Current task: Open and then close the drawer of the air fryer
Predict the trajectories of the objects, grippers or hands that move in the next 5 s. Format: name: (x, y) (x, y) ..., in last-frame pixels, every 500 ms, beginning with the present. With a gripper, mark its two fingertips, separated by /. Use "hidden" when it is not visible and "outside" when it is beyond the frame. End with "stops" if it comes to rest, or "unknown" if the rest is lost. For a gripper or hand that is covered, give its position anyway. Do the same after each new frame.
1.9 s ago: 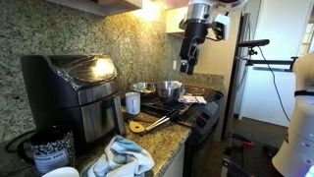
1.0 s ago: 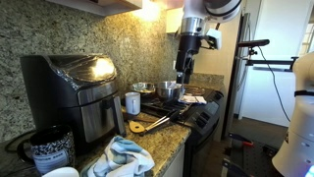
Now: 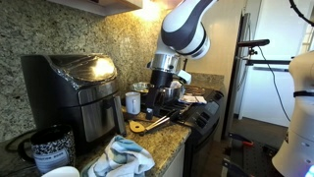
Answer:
gripper: (155, 115)/(149, 119) (155, 116)/(149, 121) (145, 117)/(139, 125) (130, 116)/(122, 128) (119, 103)/(108, 111) (125, 105)/(115, 111) (133, 113)/(125, 120) (134, 119)/(126, 128) (131, 121)/(124, 130) (129, 117)/(123, 126) (129, 122)/(123, 132)

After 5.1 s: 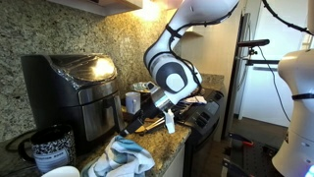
gripper: (130, 124)/(123, 135) (130, 124)/(123, 135) (127, 123)/(120, 134) (125, 120)/(118, 131) (124, 119)/(117, 130) (124, 120)/(118, 129) (124, 121)/(121, 125) (125, 122)/(124, 123) (126, 121)/(121, 128) (126, 119)/(120, 130) (125, 116)/(117, 126)

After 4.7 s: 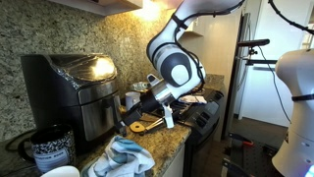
gripper: (125, 117)/(118, 127) (125, 117)/(117, 126) (124, 116)/(116, 125) (123, 115)/(115, 123) (122, 116)/(115, 123) (122, 116)/(118, 120) (122, 116)/(118, 120) (122, 117)/(118, 120) (124, 117)/(120, 121) (125, 118)/(121, 121) (126, 118)/(123, 122)

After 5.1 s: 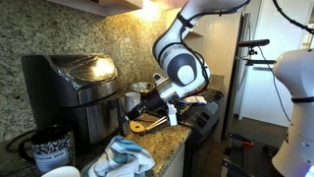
air fryer drawer with handle: (95, 122) (96, 123) (97, 123) (98, 123) (100, 124) (102, 124) (103, 125) (105, 125) (107, 126) stops
blue and white towel: (120, 160) (120, 160) (120, 160) (120, 160) (121, 160) (122, 159) (122, 159) (123, 160) (125, 161) stops
gripper: (126, 118)/(123, 122) (129, 119)/(126, 123) (131, 120)/(127, 123) (132, 120)/(129, 124) (136, 121)/(134, 124) (139, 122)/(137, 125) (140, 122)/(138, 126) (144, 124)/(142, 128) (147, 126)/(146, 130) (149, 127)/(147, 131) (149, 127)/(148, 131)

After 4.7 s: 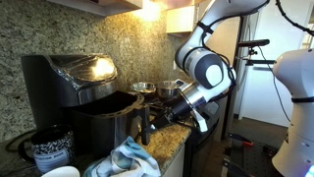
air fryer drawer with handle: (108, 126) (108, 127) (108, 127) (107, 127) (107, 127) (105, 128) (104, 128) (104, 128) (103, 127) (103, 126) (101, 125)
gripper: (149, 127)/(148, 131) (149, 128)/(147, 132) (148, 130)/(147, 134) (148, 130)/(147, 134) (147, 131)/(146, 135) (138, 139)/(138, 143) (138, 140)/(137, 145) (138, 140)/(136, 145) (139, 137)/(137, 142) (141, 132)/(139, 136) (140, 122)/(138, 125)

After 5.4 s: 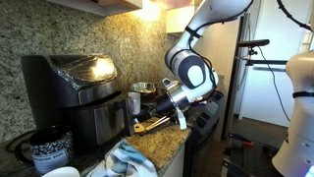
air fryer drawer with handle: (98, 123) (95, 123) (94, 123) stops
gripper: (134, 121)/(131, 124) (129, 124)/(126, 127) (127, 123)/(125, 126) (123, 122)/(120, 125) (122, 121)/(119, 125) (122, 122)/(119, 125) (114, 123)/(108, 131) (112, 126)/(106, 136) (113, 127)/(106, 137) (116, 129)/(110, 139) (120, 128)/(114, 137)

